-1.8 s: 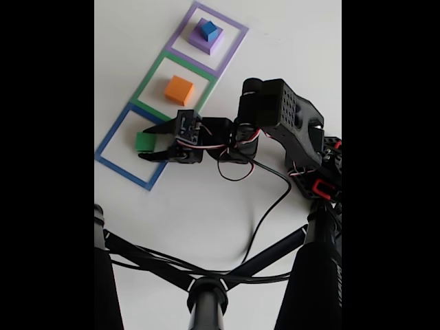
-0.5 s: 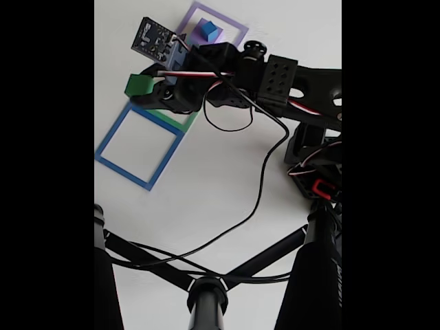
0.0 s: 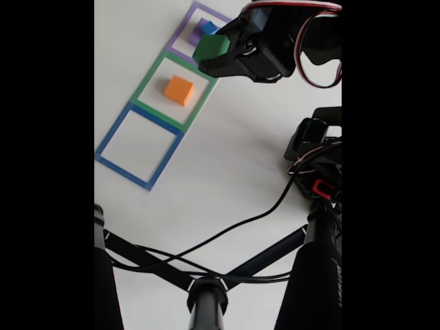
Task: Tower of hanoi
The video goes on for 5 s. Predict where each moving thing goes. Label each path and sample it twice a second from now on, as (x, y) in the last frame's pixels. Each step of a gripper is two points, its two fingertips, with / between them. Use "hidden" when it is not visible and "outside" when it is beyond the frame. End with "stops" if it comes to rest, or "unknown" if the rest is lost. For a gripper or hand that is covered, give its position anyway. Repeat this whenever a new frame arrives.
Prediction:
green cube: (211, 49) (230, 35) (196, 45) (190, 59) (184, 72) (183, 76) (181, 79) (179, 81) stops
black robot gripper: (212, 39)/(199, 67) (232, 26)/(216, 50) (201, 37)/(184, 58) (195, 50)/(179, 70) (188, 62)/(173, 80) (187, 66)/(173, 85) (184, 69)/(170, 87) (181, 70)/(167, 91) (179, 71)/(163, 96) (191, 54)/(179, 74) (206, 34)/(198, 45)

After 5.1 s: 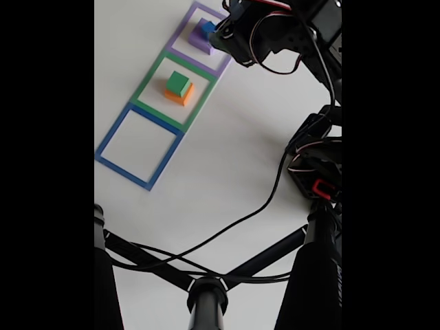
small blue cube: (209, 31) (209, 31) (209, 31) (209, 31) (209, 31) (209, 31) (209, 31) (212, 29) (208, 24) (208, 19) (222, 18)
black robot gripper: (217, 27)/(209, 39) (261, 6)/(252, 16) (251, 6)/(237, 21) (241, 13)/(215, 31) (233, 15)/(202, 34) (222, 18)/(194, 37) (218, 22)/(193, 38) (217, 23)/(203, 35) (213, 19)/(200, 30) (212, 14)/(199, 26) (224, 13)/(214, 28)

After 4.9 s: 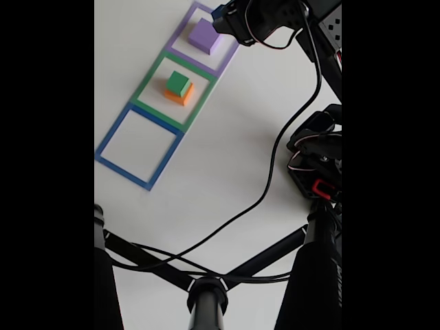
small blue cube: (221, 14) (228, 33) (214, 47) (195, 59) (182, 68) (180, 72) (179, 75) stops
black robot gripper: (223, 10)/(212, 24) (231, 26)/(219, 45) (219, 39)/(206, 59) (200, 51)/(187, 69) (187, 60)/(174, 75) (184, 64)/(173, 79) (183, 67)/(172, 82) (181, 68)/(170, 84) (184, 64)/(174, 79) (193, 57)/(185, 70) (202, 49)/(196, 60)

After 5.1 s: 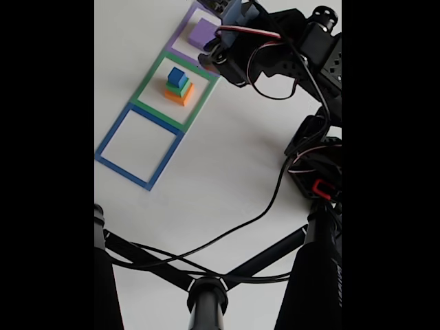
black robot gripper: (204, 47)/(199, 58) (253, 25)/(245, 35) (269, 15)/(251, 31) (264, 19)/(226, 43) (251, 24)/(208, 53) (244, 25)/(202, 55) (239, 25)/(198, 55) (233, 26)/(194, 56) (229, 27)/(192, 56) (223, 25)/(187, 54) (221, 25)/(189, 48)

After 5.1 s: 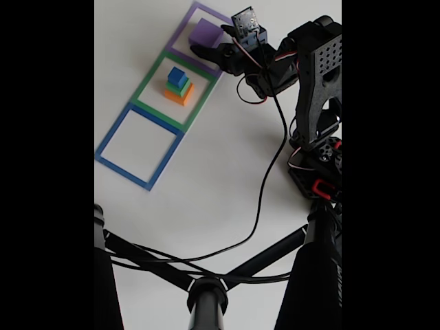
large purple block: (206, 36) (208, 31) (208, 30) (204, 28) (197, 17) (193, 13) (185, 48) (167, 89) (145, 116) (139, 133) (140, 141)
black robot gripper: (221, 25)/(190, 47) (222, 26)/(195, 43) (222, 26)/(196, 41) (219, 24)/(193, 41) (214, 12)/(186, 33) (210, 7)/(186, 34) (201, 31)/(181, 72) (180, 65)/(165, 112) (155, 96)/(145, 136) (148, 115)/(139, 150) (147, 125)/(141, 158)

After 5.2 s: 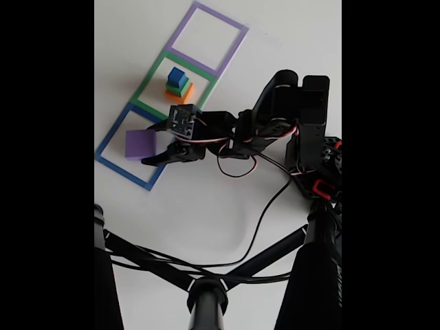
black robot gripper: (146, 129)/(142, 162) (145, 128)/(140, 161) (144, 127)/(139, 159) (141, 126)/(136, 163) (138, 122)/(134, 162) (143, 103)/(136, 129) (203, 59)/(199, 69) (243, 35)/(236, 45) (239, 29)/(222, 47) (214, 36)/(189, 63) (200, 46)/(175, 78)

